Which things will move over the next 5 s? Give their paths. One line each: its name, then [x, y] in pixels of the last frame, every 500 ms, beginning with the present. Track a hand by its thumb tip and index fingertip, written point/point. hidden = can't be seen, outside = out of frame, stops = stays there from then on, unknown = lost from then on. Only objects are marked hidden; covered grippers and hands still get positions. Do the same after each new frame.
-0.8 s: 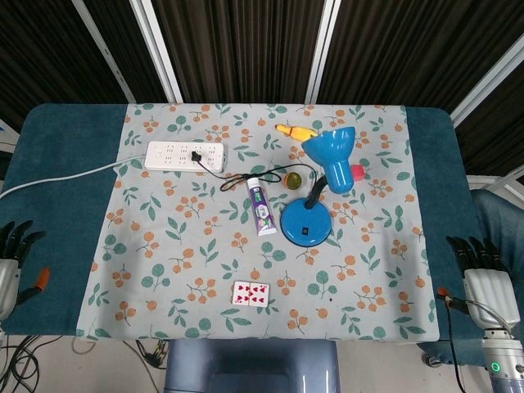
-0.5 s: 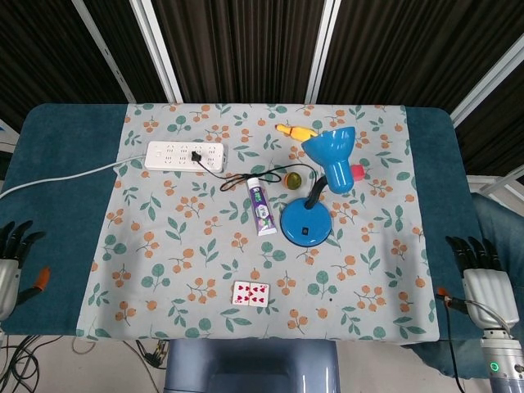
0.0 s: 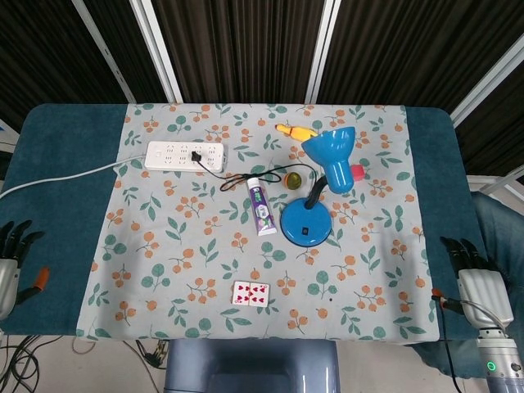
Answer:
right robot hand: [433, 289]/[440, 237] [406, 284]/[402, 241] [377, 275]/[363, 241] [343, 259]/[327, 230] [325, 256]/[308, 228] [320, 257]/[303, 229] [321, 256]/[303, 229] [322, 255]/[303, 229] [322, 254]/[302, 228] [350, 250]/[337, 215] [414, 274]/[414, 227]

